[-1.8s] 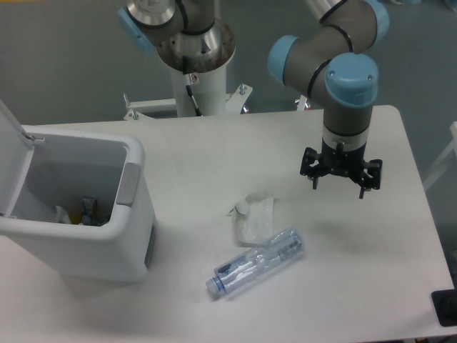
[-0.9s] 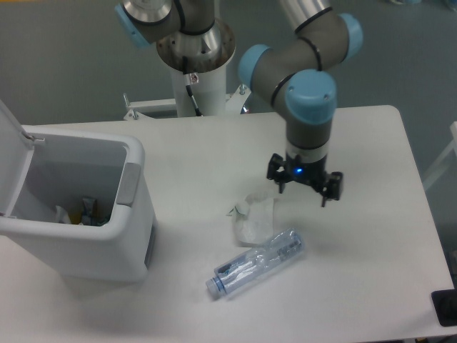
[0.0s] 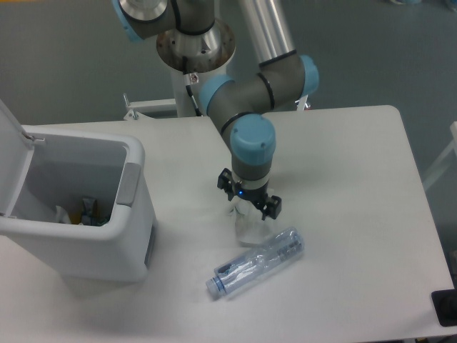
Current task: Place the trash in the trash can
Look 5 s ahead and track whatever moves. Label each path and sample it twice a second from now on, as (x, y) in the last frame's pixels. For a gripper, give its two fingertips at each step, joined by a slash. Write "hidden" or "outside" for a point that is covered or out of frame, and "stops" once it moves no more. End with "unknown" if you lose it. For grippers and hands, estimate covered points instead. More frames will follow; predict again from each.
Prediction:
white plastic wrapper: (253, 219) (256, 220) (252, 223) (241, 226) (215, 222) (146, 202) (78, 182) (89, 219) (93, 224) stops
black two-finger gripper: (230, 201)/(264, 219) (238, 211)/(252, 219) (236, 216)/(240, 218) (224, 216)/(229, 216) (199, 211)/(204, 211) (127, 187)/(134, 189) (56, 162)/(64, 168) (39, 151)/(83, 181) (100, 181)/(156, 216) (187, 236)/(236, 265) (212, 257)/(251, 286)

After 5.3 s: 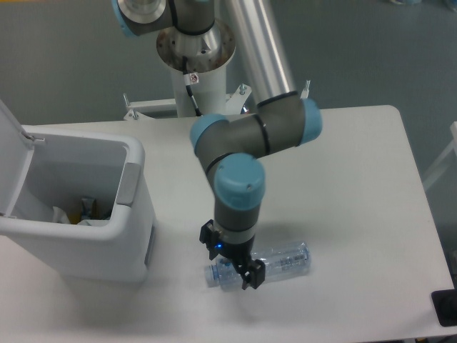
clear plastic bottle: (260, 266) (260, 266) (261, 266) (261, 264) (254, 290) (230, 307) (179, 270) (116, 204) (86, 200) (72, 209) (66, 212)
black two-finger gripper: (211, 259)/(244, 289) (211, 261)/(241, 288) (212, 267)/(239, 291) (217, 277)/(235, 297) (208, 306)/(233, 324) (186, 323)/(226, 338) (142, 277)/(190, 304) (75, 206)/(126, 238) (38, 183)/(92, 221) (16, 167)/(75, 214) (67, 173)/(130, 215)

